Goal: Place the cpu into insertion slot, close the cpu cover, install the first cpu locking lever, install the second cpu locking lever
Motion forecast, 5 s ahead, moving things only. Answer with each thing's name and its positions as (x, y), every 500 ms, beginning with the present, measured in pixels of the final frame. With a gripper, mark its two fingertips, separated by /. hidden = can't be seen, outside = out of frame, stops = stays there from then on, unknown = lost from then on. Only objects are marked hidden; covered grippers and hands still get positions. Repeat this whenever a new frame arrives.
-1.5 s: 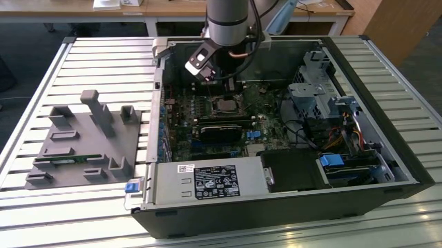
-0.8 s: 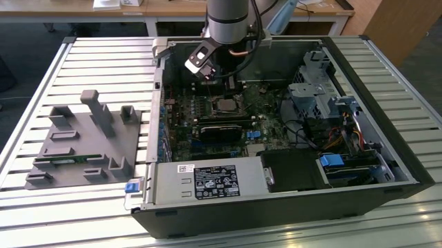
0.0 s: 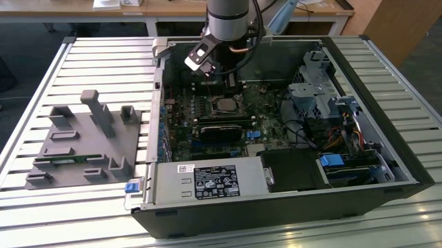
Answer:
gripper: (228, 100)/(228, 100) (228, 100)/(228, 100) (228, 100)/(228, 100) (228, 100)/(228, 100) (228, 99)/(228, 99) (228, 96)/(228, 96) (228, 95)/(228, 95) (229, 95)/(229, 95) (229, 94)/(229, 94) (230, 93)/(229, 92) (234, 92)/(234, 92)

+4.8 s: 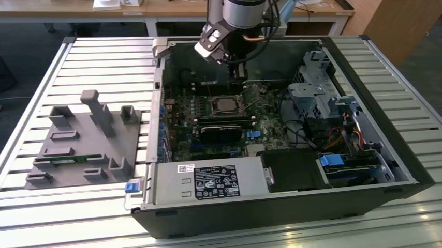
gripper: (232, 92)/(232, 92) (238, 92)/(237, 92) (244, 92)/(244, 92) (245, 91)/(245, 91) (248, 90)/(248, 90) (250, 90)/(250, 90) (251, 91)/(251, 91) (256, 91)/(255, 91) (260, 91)/(259, 91) (262, 91)/(262, 91) (264, 92)/(264, 92)

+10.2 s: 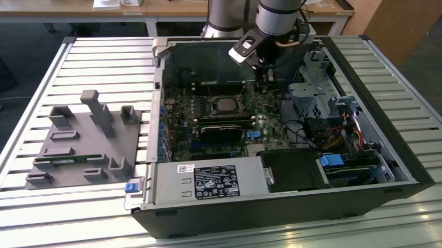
metal CPU socket cover: (247, 94) (246, 94) (246, 94) (245, 94) (244, 94) (244, 94) (243, 94) (242, 94) (242, 94) (241, 94) (238, 94)
gripper: (257, 95)/(257, 94) (256, 95)/(256, 94) (255, 95)/(255, 95) (254, 95)/(254, 95) (254, 95)/(253, 95) (253, 95)/(253, 95) (251, 95)/(251, 95) (250, 95)/(249, 95) (249, 96)/(249, 95) stops

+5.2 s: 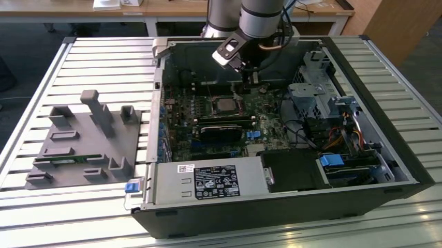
metal CPU socket cover: (236, 94) (230, 100) (227, 103) stops
gripper: (245, 97)/(244, 97) (243, 98)/(243, 97) (240, 99)/(240, 99) (238, 99)/(238, 99) (233, 100)/(233, 99) (230, 100)/(230, 100) (228, 100)/(228, 100) (227, 100)/(227, 100) (227, 100)/(227, 100) (228, 95)/(228, 95) (228, 91)/(228, 91)

